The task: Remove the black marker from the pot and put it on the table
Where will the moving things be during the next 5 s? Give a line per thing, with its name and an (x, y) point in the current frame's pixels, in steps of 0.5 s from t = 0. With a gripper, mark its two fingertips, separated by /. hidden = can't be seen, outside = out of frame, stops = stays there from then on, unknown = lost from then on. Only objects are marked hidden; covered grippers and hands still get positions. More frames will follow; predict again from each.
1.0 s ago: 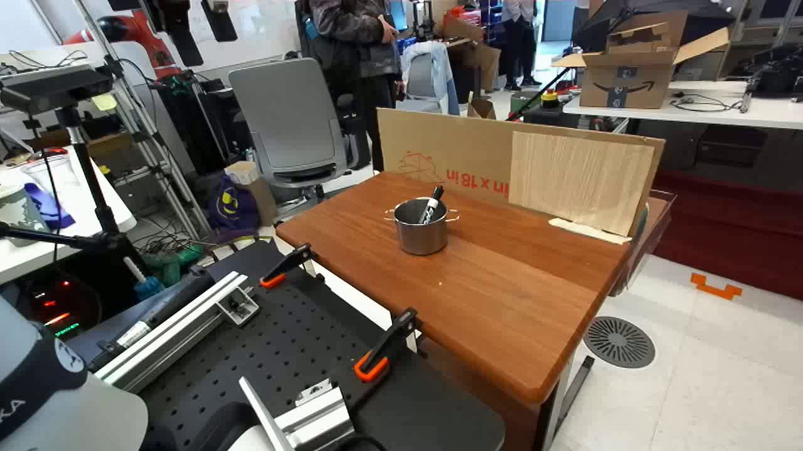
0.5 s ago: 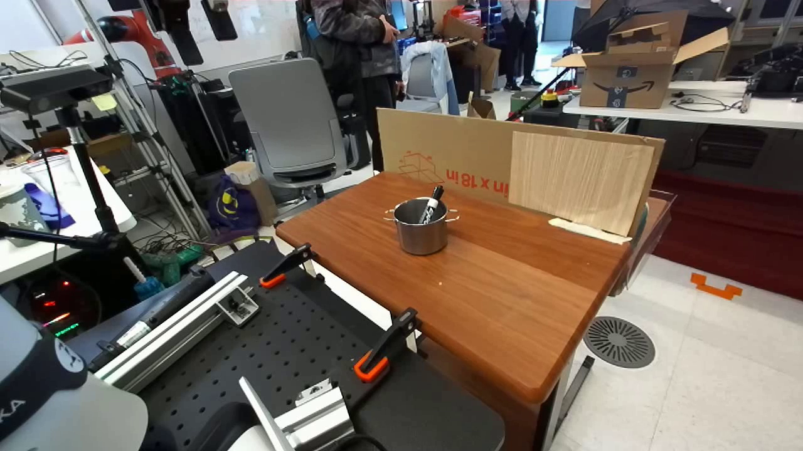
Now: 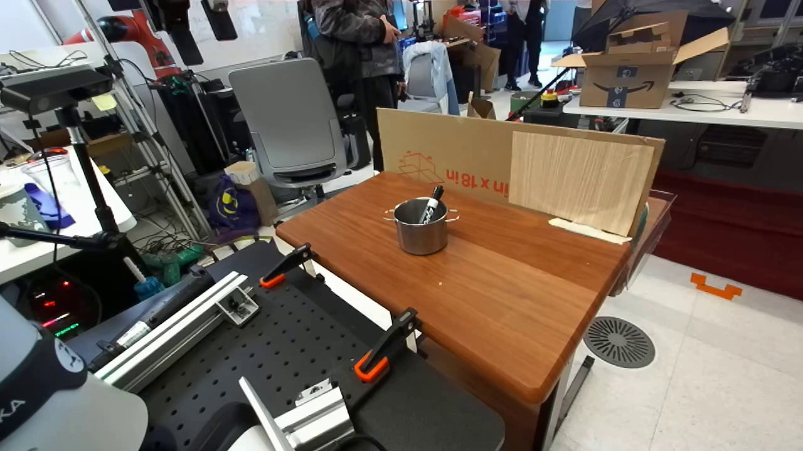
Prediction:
gripper: (228, 37)/(198, 62) (229, 39)/(199, 63) (268, 48)/(234, 70) (347, 81)/(306, 91) (401, 123)/(358, 122) (419, 153)/(379, 145) (440, 180)/(400, 169) (449, 197)/(410, 185) (446, 200)/(425, 193) (441, 199)/(433, 196) (441, 195)/(433, 192)

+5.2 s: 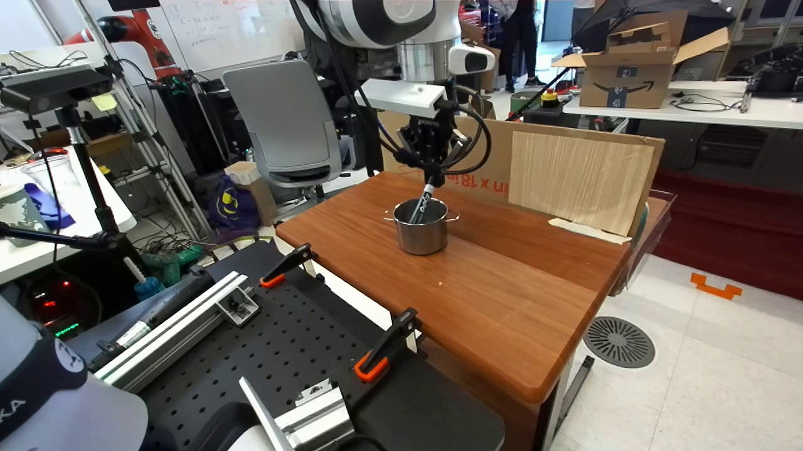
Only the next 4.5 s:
black and white marker: (422, 203) (430, 180) (455, 179) (472, 203) (488, 228) (495, 239) stops
gripper: (440, 185)/(431, 182) (447, 157)/(438, 155) (480, 152)/(470, 150) (493, 184)/(483, 181) (509, 212)/(499, 209) (516, 228)/(507, 225) (520, 236)/(510, 233) (534, 238)/(500, 228) (540, 235)/(496, 222) (541, 227)/(497, 214)

